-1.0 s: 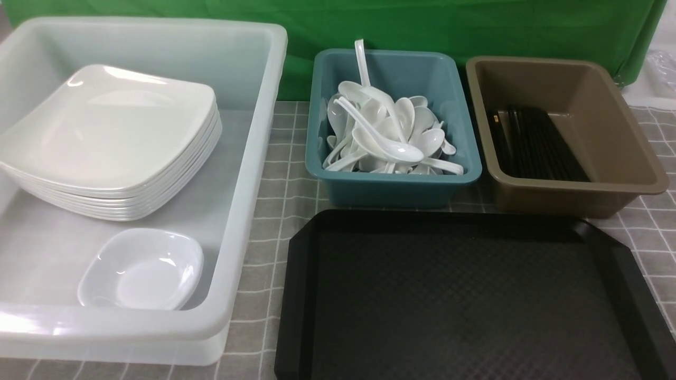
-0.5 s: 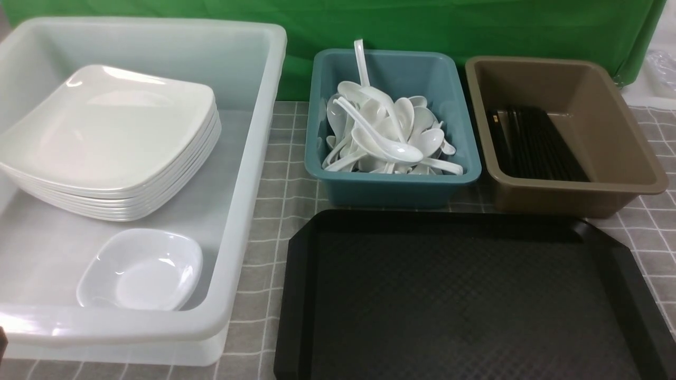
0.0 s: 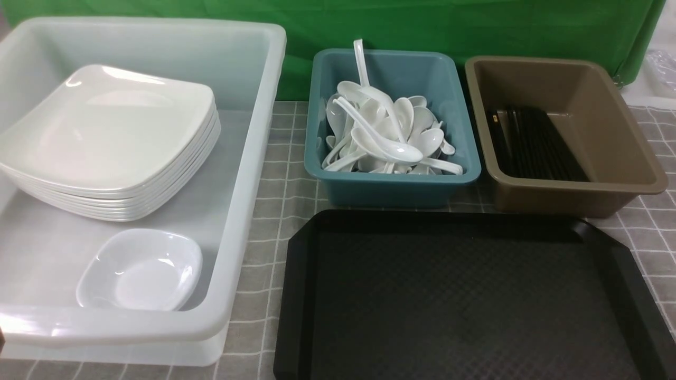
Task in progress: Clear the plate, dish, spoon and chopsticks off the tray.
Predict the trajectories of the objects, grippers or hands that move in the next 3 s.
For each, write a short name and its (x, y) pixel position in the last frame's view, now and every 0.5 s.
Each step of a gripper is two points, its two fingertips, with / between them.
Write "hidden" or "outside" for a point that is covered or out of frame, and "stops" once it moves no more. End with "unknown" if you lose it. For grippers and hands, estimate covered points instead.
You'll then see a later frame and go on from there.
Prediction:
robot's left gripper: outside (10, 335)/(12, 336) stops

